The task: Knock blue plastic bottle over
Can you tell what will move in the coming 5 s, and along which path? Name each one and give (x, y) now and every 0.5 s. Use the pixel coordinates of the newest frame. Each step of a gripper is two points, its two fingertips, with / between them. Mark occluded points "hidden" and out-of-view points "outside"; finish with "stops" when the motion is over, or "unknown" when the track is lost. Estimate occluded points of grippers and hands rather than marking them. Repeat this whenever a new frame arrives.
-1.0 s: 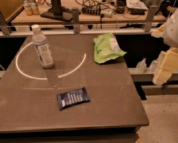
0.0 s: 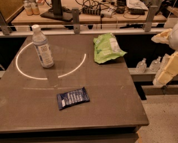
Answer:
clear plastic bottle with blue label: (43, 48) (43, 48) (43, 48) (43, 48) (43, 48) (43, 48) (43, 48) (43, 48) (43, 48) (44, 47) (56, 38)
robot gripper: (156, 84)/(153, 39) (136, 84)/(137, 45) (119, 82)/(123, 43) (111, 80)/(117, 42) (91, 76)/(103, 42) (69, 67)/(84, 37) (53, 64)/(68, 36) (42, 59)/(57, 35) (31, 54)/(43, 35) (31, 51)/(41, 38) (45, 44)/(53, 29)

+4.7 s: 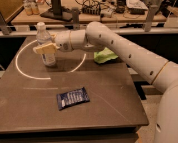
clear plastic bottle with blue label: (46, 46) (61, 34) (67, 32) (68, 34) (68, 35) (71, 47) (73, 54) (74, 59) (75, 62) (76, 66) (75, 69)
robot gripper: (34, 50)/(44, 38) (51, 41)/(58, 25) (58, 40)/(62, 23) (61, 43)/(61, 25) (63, 46)/(61, 27) (71, 58)/(62, 42) (73, 67)/(64, 51) (74, 74)/(65, 56) (77, 75)/(66, 57) (80, 77)/(64, 58) (81, 76)/(63, 47)

